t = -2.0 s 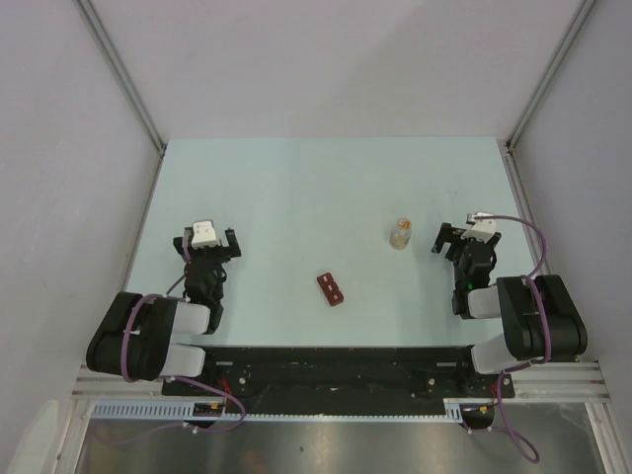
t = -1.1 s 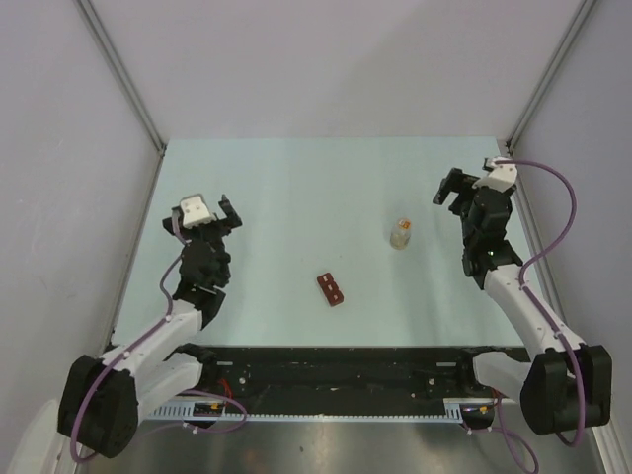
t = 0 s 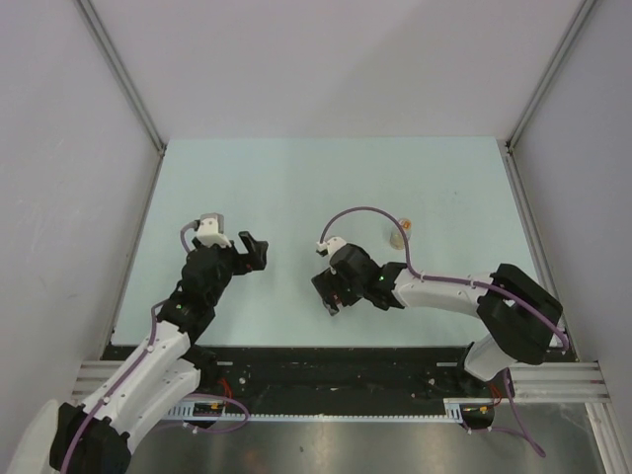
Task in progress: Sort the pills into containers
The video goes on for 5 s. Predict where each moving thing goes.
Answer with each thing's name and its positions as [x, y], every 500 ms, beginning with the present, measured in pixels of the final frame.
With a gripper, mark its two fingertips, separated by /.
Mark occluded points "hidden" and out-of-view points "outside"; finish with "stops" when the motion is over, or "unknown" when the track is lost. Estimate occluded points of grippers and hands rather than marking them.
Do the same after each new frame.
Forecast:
robot's left gripper: [235, 245]/[265, 242] [237, 244]/[266, 241] [239, 249]/[267, 247] [271, 261]/[291, 258] [292, 273]/[306, 273] [308, 287]/[318, 288] [318, 286]/[322, 286] stops
robot's right gripper: [326, 303]/[350, 285] [325, 300]/[344, 288] [327, 300]/[338, 293] [316, 297]/[326, 287] [317, 301]/[326, 290] [316, 304]/[325, 292] [317, 301]/[327, 289] [314, 307]/[332, 285] [323, 306]/[336, 289] [328, 301]/[339, 288] [349, 283]/[363, 271]

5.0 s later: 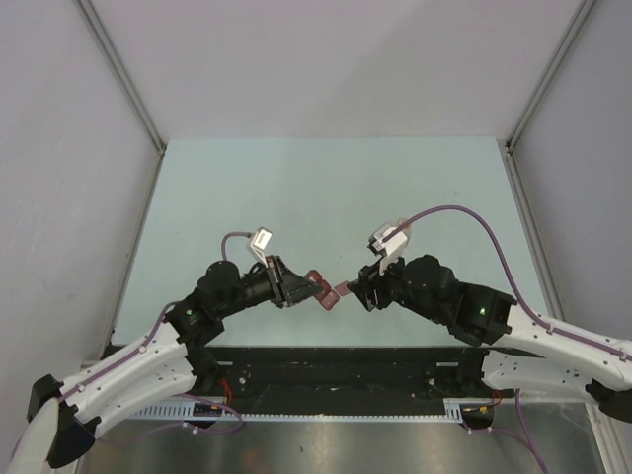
red pill organizer: [324, 289] [323, 290] [313, 276] [319, 277] [335, 278] [335, 282] stops
robot's left gripper: [319, 286]/[322, 286] [317, 287]/[320, 288] [307, 274]/[312, 275] [313, 274]/[317, 274] [329, 273]/[333, 274] [324, 274]/[335, 276] [314, 274]/[329, 277] [297, 269]/[317, 272] [286, 263]/[310, 266] [283, 264]/[308, 268] [282, 267]/[307, 271]
robot's right gripper: [349, 283]/[362, 271] [352, 283]/[366, 273] [372, 270]/[390, 262] [372, 274]/[391, 267] [380, 274]/[400, 268] [379, 275]/[403, 268] [380, 274]/[404, 267] [387, 264]/[417, 260] [392, 218]/[422, 220] [389, 221]/[418, 222] [389, 229]/[414, 230]

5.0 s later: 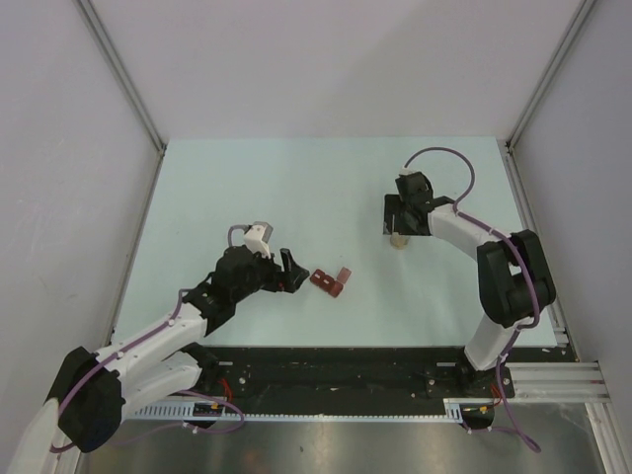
clear pill bottle: [400, 235] [375, 252] [350, 270] [342, 278] [338, 284] [338, 285] [338, 285] [340, 284] [335, 271] stops
robot's left gripper: [282, 267]/[307, 271] [281, 266]/[306, 270] [295, 262]/[318, 280] [308, 260]/[329, 288] [331, 270]/[348, 301] [339, 277]/[352, 301] [344, 280]/[353, 298] [345, 282]/[354, 299] [337, 273]/[348, 285] stops
robot's right gripper: [389, 230]/[413, 231] [390, 232]/[408, 232] [347, 259]/[362, 253] [337, 277]/[349, 270] [330, 286]/[343, 279] [329, 288]/[340, 281] [329, 288]/[341, 281] [328, 281]/[347, 268] [344, 249]/[364, 241] [334, 252]/[349, 249] [331, 251]/[343, 249]

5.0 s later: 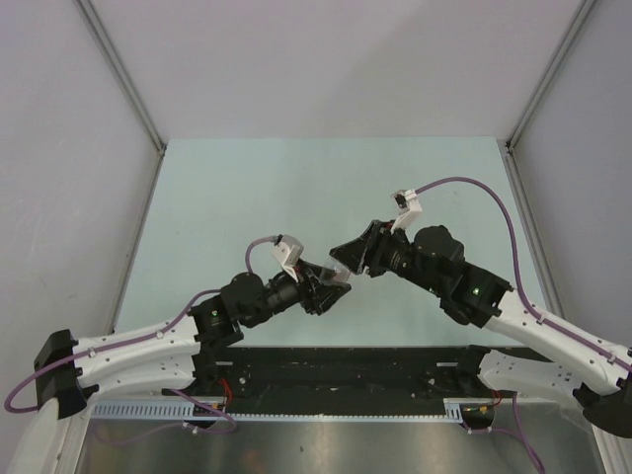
clear pill bottle: [335, 272] [335, 272] [336, 274] [333, 286] [331, 299] [333, 307] [335, 316] [336, 319] [332, 301] [329, 283] [327, 282]
orange bottle cap: [339, 258] hidden hidden [334, 269] [333, 281] [336, 289] [339, 298] [342, 304] hidden hidden hidden
robot's left gripper: [338, 273]/[350, 285] [338, 273]/[350, 285] [340, 275]/[351, 287] [344, 289]/[350, 305] [343, 299]/[346, 317] [347, 309]/[346, 330] [350, 320]/[346, 341] [352, 322]/[346, 344] [349, 313]/[347, 334] [334, 285]/[343, 300] [331, 284]/[341, 298]
robot's right gripper: [331, 251]/[343, 249] [328, 253]/[341, 251] [331, 254]/[341, 251] [325, 275]/[331, 265] [327, 287]/[331, 275] [330, 300]/[330, 285] [334, 312]/[331, 295] [337, 316]/[334, 298] [337, 285]/[344, 257] [325, 267]/[348, 257] [322, 262]/[347, 256]

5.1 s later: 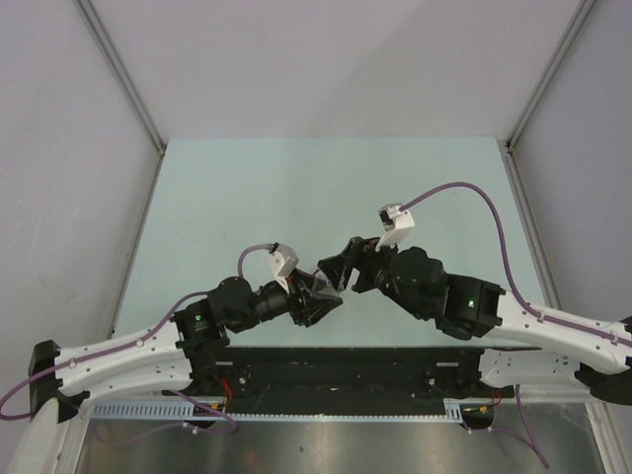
clear pill bottle: [327, 281] [327, 281] [327, 284] [328, 288] [330, 301] [332, 314] [335, 311] [334, 300] [326, 281] stops
orange bottle cap: hidden hidden hidden hidden [330, 283] [333, 295] [340, 295] [338, 285] [330, 267] hidden hidden
robot's left gripper: [331, 284]/[342, 298] [332, 285]/[342, 300] [331, 284]/[342, 298] [333, 285]/[343, 300] [345, 304]/[347, 325] [347, 312]/[346, 334] [347, 312]/[346, 334] [346, 300]/[348, 320] [329, 283]/[340, 297] stops
robot's right gripper: [321, 261]/[345, 256] [321, 260]/[334, 257] [320, 261]/[336, 258] [320, 264]/[334, 260] [314, 292]/[320, 277] [322, 304]/[325, 287] [329, 309]/[334, 279] [330, 264]/[348, 245] [331, 253]/[354, 249] [318, 261]/[344, 257] [316, 262]/[333, 259]

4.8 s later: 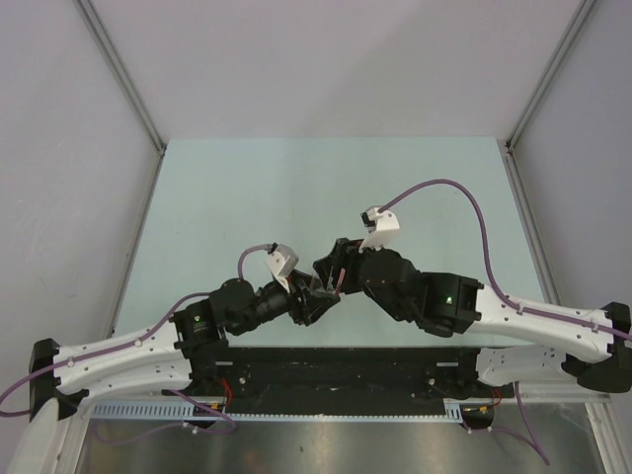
clear pill bottle: [324, 280] [325, 283] [328, 290] [332, 300] [337, 310] [338, 313] [338, 309] [335, 299] [325, 296] [316, 293] [311, 290]
orange bottle cap: hidden hidden hidden hidden [343, 294] [344, 297] [351, 310] [360, 320] [359, 316] stops
robot's left gripper: [328, 283]/[339, 296] [328, 283]/[339, 296] [339, 291]/[346, 308] [346, 305]/[348, 325] [348, 312]/[348, 333] [350, 313]/[349, 334] [350, 314]/[350, 335] [343, 300]/[347, 319] [334, 297]/[339, 315] [326, 294]/[332, 312] [317, 289]/[326, 304]
robot's right gripper: [316, 262]/[338, 259] [316, 262]/[332, 259] [322, 274]/[331, 265] [326, 297]/[328, 281] [332, 304]/[332, 286] [334, 305]/[333, 286] [336, 286]/[343, 256] [347, 254]/[364, 241] [366, 248]/[388, 243] [370, 269]/[380, 268] [373, 301]/[378, 301]

